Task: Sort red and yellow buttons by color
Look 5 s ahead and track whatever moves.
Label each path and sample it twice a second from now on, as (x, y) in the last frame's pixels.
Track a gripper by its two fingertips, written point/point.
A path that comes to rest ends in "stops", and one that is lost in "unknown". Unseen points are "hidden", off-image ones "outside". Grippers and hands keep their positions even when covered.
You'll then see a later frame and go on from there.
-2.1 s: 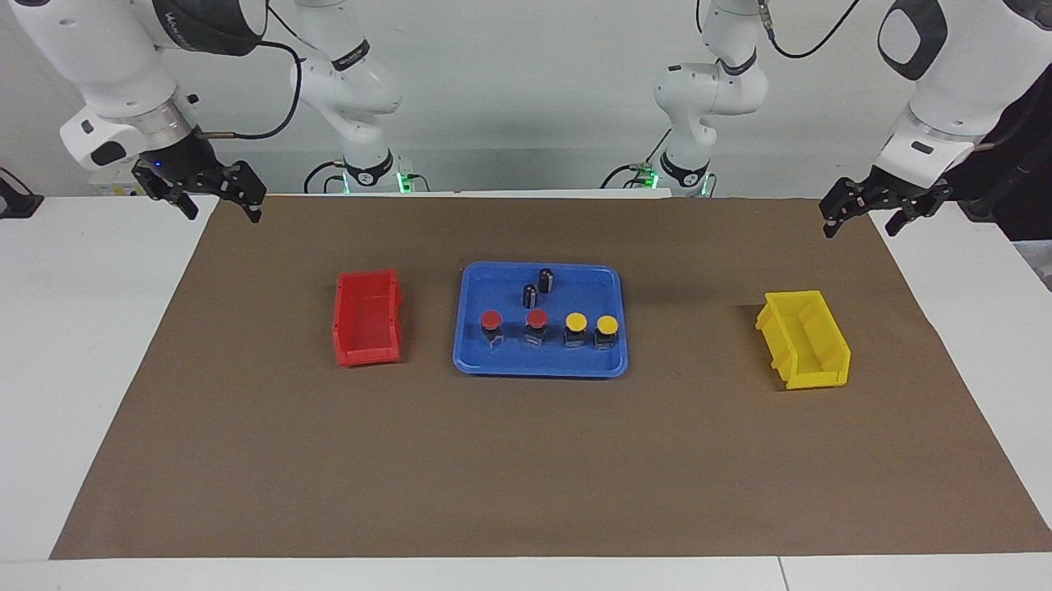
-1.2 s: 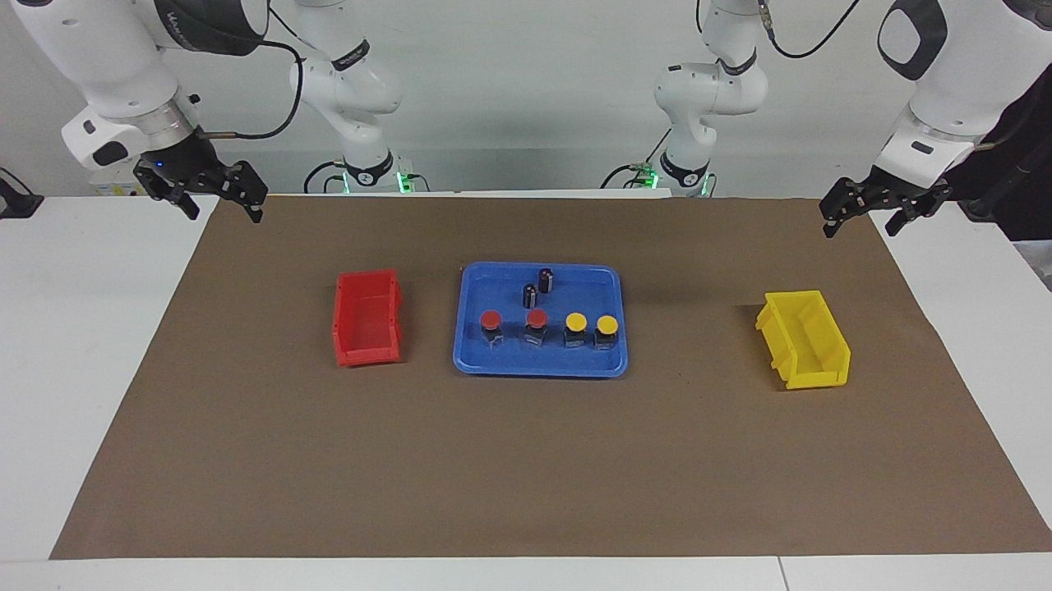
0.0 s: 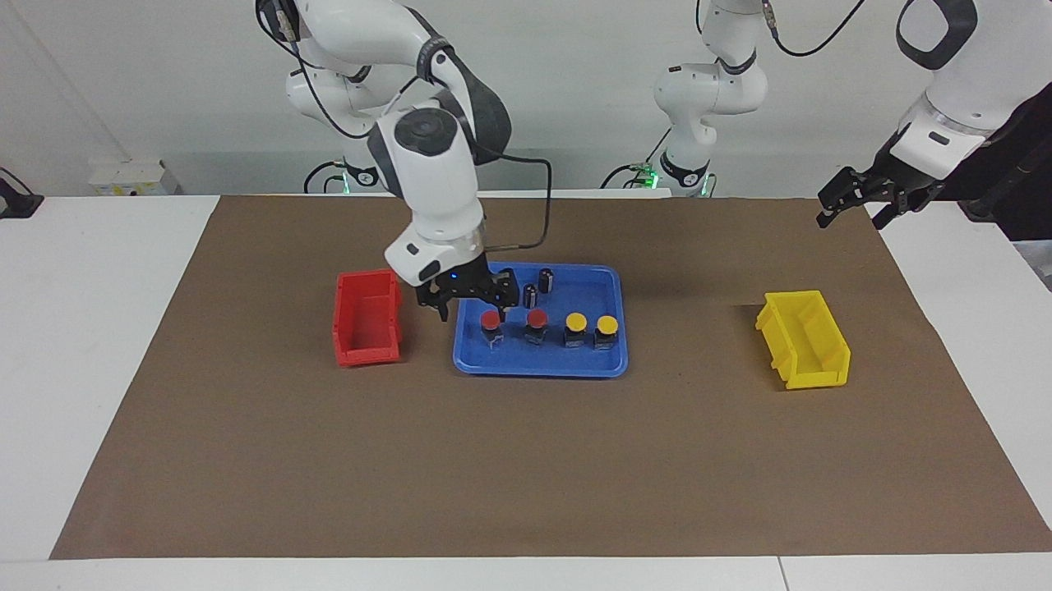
red button: (491, 328) (491, 328) (491, 328) (491, 328) (448, 319) (372, 300) (347, 294) (360, 299) (377, 298) stops
yellow button: (607, 332) (607, 332) (607, 332) (607, 332) (607, 332) (607, 332) (607, 332) (607, 332) (607, 332) (607, 332) (636, 312)
robot's left gripper: (824, 224)/(876, 224) (830, 223)/(881, 223) (823, 222)/(873, 222) (825, 222)/(876, 222) (833, 225)/(887, 224) (732, 261)/(782, 257) (615, 296)/(652, 292) (597, 321)/(632, 318) (590, 326)/(625, 323) (596, 333)/(615, 331) (611, 314)/(631, 311)
robot's right gripper: (449, 319)/(502, 319) (467, 330)/(513, 331) (468, 323)/(506, 323) (473, 322)/(502, 322) (471, 318)/(491, 318) (333, 283)/(356, 282) (334, 290)/(356, 288) (344, 296)/(364, 294) (370, 294)/(390, 292) (362, 296)/(382, 294) (350, 291)/(391, 286)

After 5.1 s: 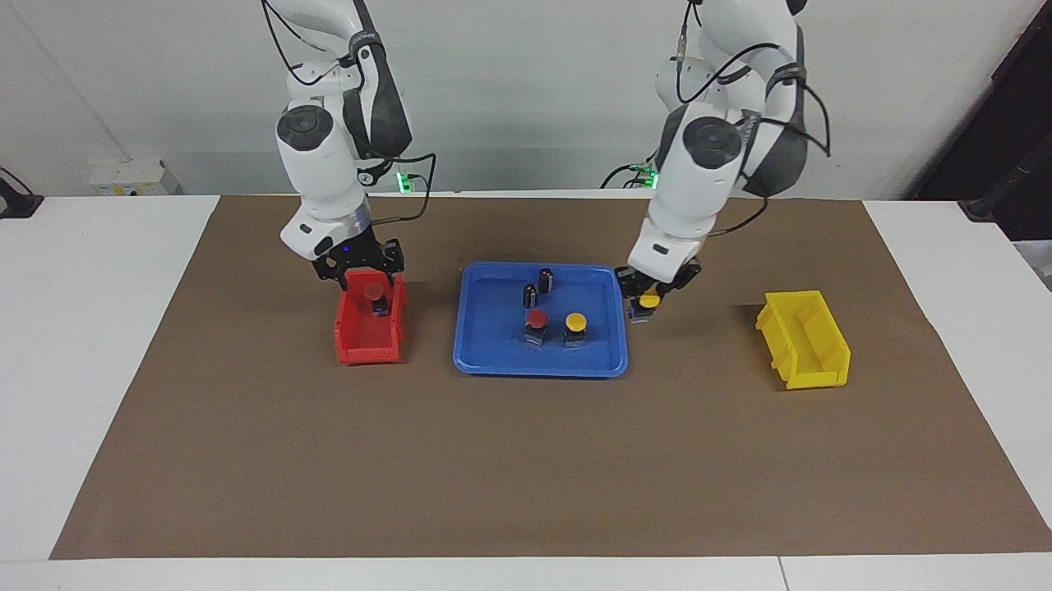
red button: (536, 327) (536, 327) (536, 327) (534, 326) (477, 326) (391, 326) (365, 324) stops
yellow button: (644, 307) (804, 302) (806, 307) (800, 313) stops
robot's left gripper: (636, 305)/(656, 302) (802, 298)/(823, 296) (802, 303)/(822, 302) (797, 310)/(816, 309) (789, 314)/(807, 313) (785, 314)/(816, 312) (780, 304)/(823, 300) (621, 302)/(666, 293) (566, 320)/(610, 316) (556, 323)/(598, 320) (560, 329)/(580, 328)
robot's right gripper: (347, 288)/(390, 284) (480, 300)/(524, 298) (521, 334)/(557, 333) (523, 327)/(553, 326) (498, 324)/(519, 325) (362, 322)/(384, 321) (355, 324)/(375, 323) (360, 330)/(379, 328) (355, 329)/(385, 326) (329, 303)/(371, 299) (239, 225)/(297, 225)

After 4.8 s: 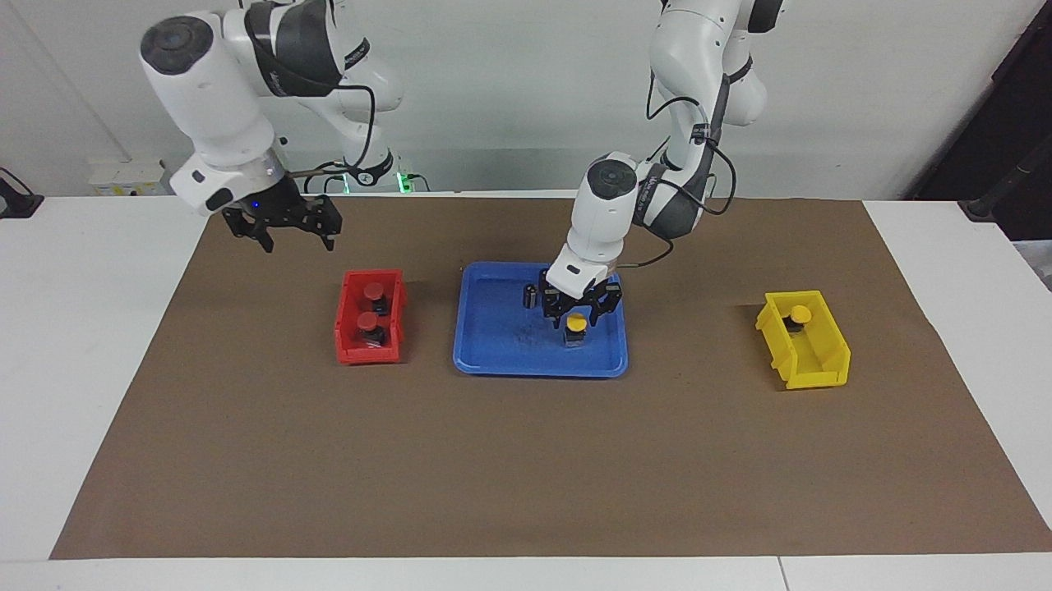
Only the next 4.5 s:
yellow button: (575, 330) (604, 320) (739, 313) (851, 321) (830, 337) (816, 345) stops
robot's left gripper: (555, 328)/(590, 325) (575, 325)/(594, 322) (740, 302)/(762, 299) (852, 318)/(872, 316) (822, 331)/(842, 331) (810, 341)/(829, 341) (799, 344)/(819, 344) (797, 344)/(823, 345) (815, 334)/(861, 336) (837, 256)/(891, 260)
robot's right gripper: (270, 247)/(327, 245) (218, 211)/(276, 214) (201, 209)/(259, 214) stops

